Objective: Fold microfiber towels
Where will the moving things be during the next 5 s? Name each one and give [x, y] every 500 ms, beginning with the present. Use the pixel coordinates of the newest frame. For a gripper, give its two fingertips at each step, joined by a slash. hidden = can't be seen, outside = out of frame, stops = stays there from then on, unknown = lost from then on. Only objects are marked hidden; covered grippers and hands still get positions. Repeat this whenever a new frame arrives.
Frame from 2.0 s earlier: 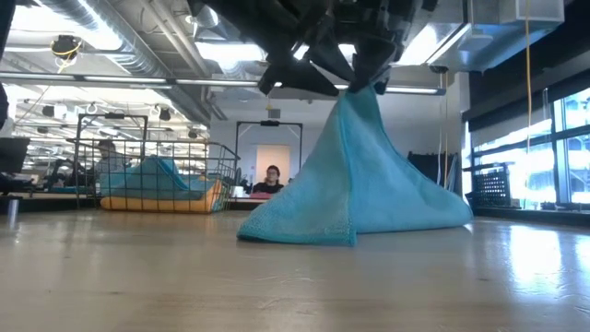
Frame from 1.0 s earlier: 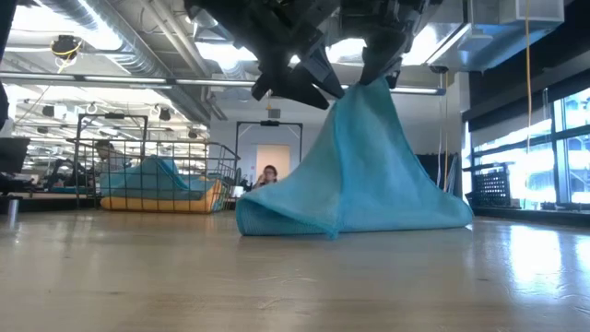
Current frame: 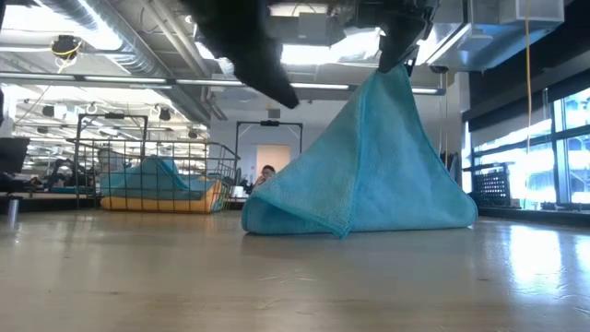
robot's left gripper: [293, 105]/[287, 94] [269, 192]/[241, 210] [318, 191]/[302, 214] [321, 208]/[306, 229] [303, 220]/[302, 221] [342, 177]/[342, 177] [340, 216]/[337, 224] [335, 231]/[333, 239] [329, 240]/[329, 240] [318, 202]/[318, 202] [302, 115]/[302, 115]
robot's right gripper: [382, 72]/[382, 73] [382, 75]/[382, 75] [380, 76]/[380, 76] [376, 75]/[376, 75] [378, 75]/[378, 76] [379, 79]/[379, 80] [378, 79]/[377, 79] [377, 79]/[377, 79] [373, 74]/[373, 74] [376, 70]/[376, 71] [410, 80]/[409, 81]

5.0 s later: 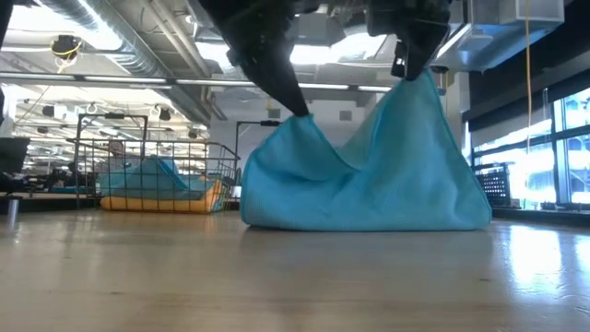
teal microfiber towel: [376, 175] [381, 182] [379, 190] [372, 198] [368, 207] [371, 216] [371, 218] [374, 218] [380, 220] [377, 220] [369, 220]
robot's left gripper: [302, 115]/[302, 115] [292, 123]/[292, 123] [281, 155]/[281, 155] [288, 161]/[288, 161] [285, 174]/[285, 174] [264, 182]/[265, 185] [302, 181]/[303, 182] [281, 221]/[282, 222] [256, 229]/[258, 229] [248, 195]/[250, 193] [243, 176]/[241, 174]
robot's right gripper: [410, 80]/[409, 81] [442, 73]/[441, 73] [439, 147]/[439, 147] [409, 166]/[409, 166] [434, 190]/[434, 190] [415, 179]/[418, 176] [409, 168]/[411, 170] [446, 207]/[450, 213] [503, 230]/[507, 238] [454, 193]/[458, 201] [379, 121]/[379, 135]

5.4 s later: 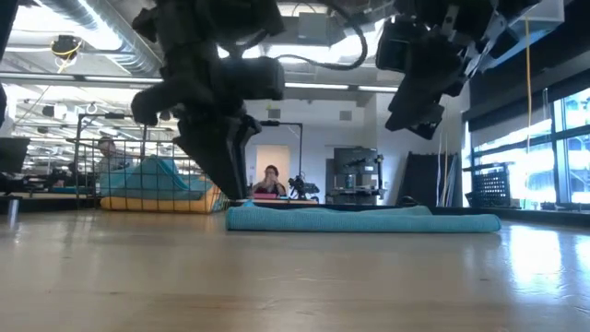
teal microfiber towel: [362, 220] [361, 220] [360, 220] [360, 220] [360, 220] [360, 220] [360, 220] [357, 220] [355, 220] [343, 220] [346, 220]
robot's left gripper: [241, 197]/[237, 198] [242, 208]/[237, 208] [247, 207]/[243, 208] [233, 230]/[229, 231] [269, 211]/[270, 209] [284, 154]/[284, 154] [258, 190]/[259, 190] [267, 202]/[267, 202] [283, 230]/[283, 230] [339, 190]/[339, 190] [330, 113]/[330, 113]
robot's right gripper: [392, 112]/[388, 128] [394, 105]/[391, 122] [383, 101]/[380, 118] [377, 105]/[373, 120] [387, 121]/[373, 140] [432, 173]/[425, 184] [439, 199]/[438, 199] [452, 223]/[452, 223] [455, 234]/[455, 234] [436, 226]/[436, 226] [388, 140]/[388, 141]

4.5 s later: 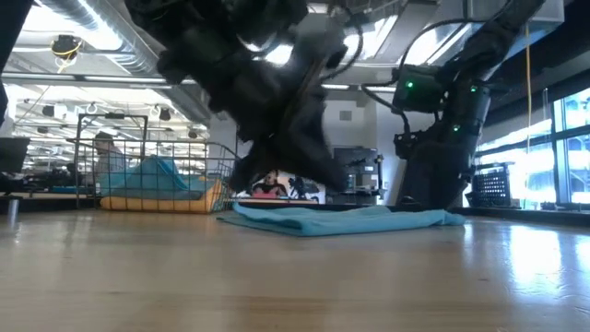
teal microfiber towel: [343, 220] [346, 220] [346, 220] [346, 220] [344, 220] [343, 220] [343, 209] [343, 197] [344, 192] stops
robot's left gripper: [339, 190]/[339, 190] [330, 113]/[330, 113] [265, 62]/[265, 62] [261, 55]/[261, 55] [252, 58]/[252, 58] [243, 67]/[243, 66] [224, 86]/[223, 86] [234, 100]/[229, 93] [240, 175]/[227, 179] [242, 213]/[232, 220] [258, 206]/[249, 215]
robot's right gripper: [436, 226]/[436, 226] [388, 140]/[388, 141] [354, 117]/[350, 120] [346, 216]/[325, 219] [324, 246]/[309, 244] [320, 240]/[319, 240] [337, 214]/[336, 214] [325, 156]/[325, 156] [329, 158]/[329, 158] [334, 136]/[334, 136] [339, 138]/[338, 139]

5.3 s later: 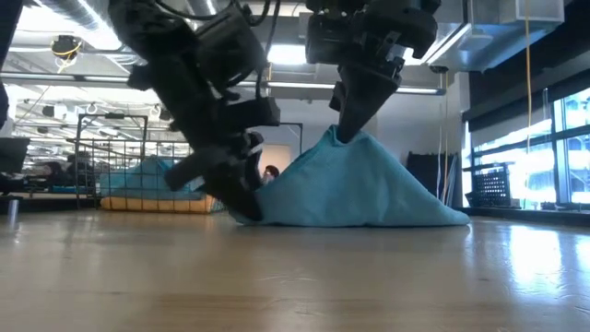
teal microfiber towel: [348, 189] [353, 192] [355, 191] [372, 183] [371, 184] [348, 198] [350, 206] [349, 206] [347, 206] [345, 210] [345, 213]
robot's left gripper: [265, 209]/[259, 219] [299, 164]/[299, 164] [250, 187]/[250, 187] [300, 115]/[300, 115] [296, 144]/[296, 144] [272, 176]/[272, 176] [285, 184]/[285, 184] [285, 191]/[285, 191] [284, 190]/[284, 190] [281, 193]/[283, 194] [270, 185]/[273, 186]
robot's right gripper: [343, 142]/[343, 142] [369, 142]/[369, 142] [417, 159]/[417, 160] [476, 157]/[476, 157] [414, 149]/[414, 149] [376, 173]/[377, 173] [379, 190]/[379, 190] [374, 189]/[374, 189] [371, 187]/[372, 187] [370, 187]/[372, 184] [379, 179]/[384, 179]

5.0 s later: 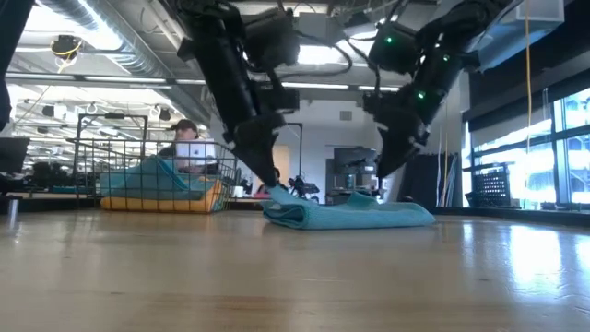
teal microfiber towel: [345, 213] [347, 214] [349, 215] [349, 215] [349, 215] [344, 215] [327, 211] [317, 199] [309, 163] [308, 139] [295, 111]
robot's left gripper: [270, 185]/[273, 186] [304, 171]/[306, 170] [288, 194]/[290, 193] [279, 198]/[280, 197] [250, 191]/[251, 190] [268, 114]/[270, 110] [267, 97]/[271, 92] [266, 98]/[271, 94] [266, 93]/[273, 79] [286, 64]/[284, 38] [297, 70]/[292, 41]
robot's right gripper: [379, 179]/[384, 179] [355, 194]/[355, 197] [345, 187]/[348, 188] [345, 190]/[347, 191] [369, 177]/[381, 188] [374, 209]/[397, 230] [364, 228]/[374, 239] [346, 208]/[346, 208] [321, 117]/[321, 117] [321, 81]/[321, 81] [316, 61]/[316, 61]

